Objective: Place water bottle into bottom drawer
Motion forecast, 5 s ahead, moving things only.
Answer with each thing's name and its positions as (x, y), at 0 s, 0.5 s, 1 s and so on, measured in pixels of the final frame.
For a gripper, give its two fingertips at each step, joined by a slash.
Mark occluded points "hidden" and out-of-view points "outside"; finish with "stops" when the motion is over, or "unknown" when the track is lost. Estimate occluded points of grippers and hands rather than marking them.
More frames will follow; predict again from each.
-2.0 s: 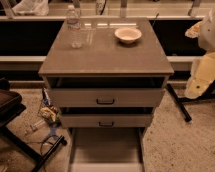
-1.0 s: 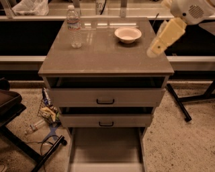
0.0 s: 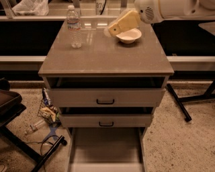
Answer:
clear plastic water bottle: (74, 28) (74, 28) (74, 28) (74, 28) (74, 28) (74, 28) (74, 28) (72, 27) (72, 25) (72, 22) (76, 23)
robot gripper with yellow fingers: (107, 34)/(106, 30) (100, 34)/(99, 29) (93, 33)/(92, 28) (73, 36)/(75, 31) (66, 36)/(70, 31) (63, 34)/(70, 28) (60, 32)/(70, 26) (61, 26)/(73, 22) (62, 24)/(74, 19) (63, 21)/(75, 16) (66, 22)/(79, 16)

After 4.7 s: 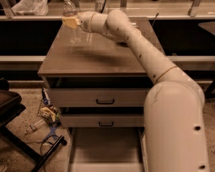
clear plastic water bottle: (72, 21) (78, 24) (84, 26) (89, 34) (101, 67) (118, 105) (121, 118) (119, 122) (117, 133) (115, 140) (112, 145)
robot gripper with yellow fingers: (63, 20)/(75, 15) (68, 23)/(81, 17) (73, 25)/(88, 18) (77, 32)/(92, 25) (90, 66)/(104, 58) (108, 104)/(121, 96) (112, 117)/(124, 109) (111, 122)/(122, 114) (110, 134)/(120, 124) (109, 143)/(118, 131) (107, 147)/(115, 136)

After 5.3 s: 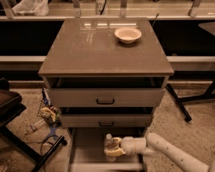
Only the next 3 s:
clear plastic water bottle: (110, 149) (106, 156) (104, 160) (105, 162) (109, 164) (112, 165) (112, 165)
robot gripper with yellow fingers: (105, 152)/(112, 140) (101, 159)/(107, 147) (99, 164)/(105, 151) (101, 166)/(106, 154) (104, 169)/(110, 156) (107, 170)/(113, 157) (107, 170)/(113, 157)

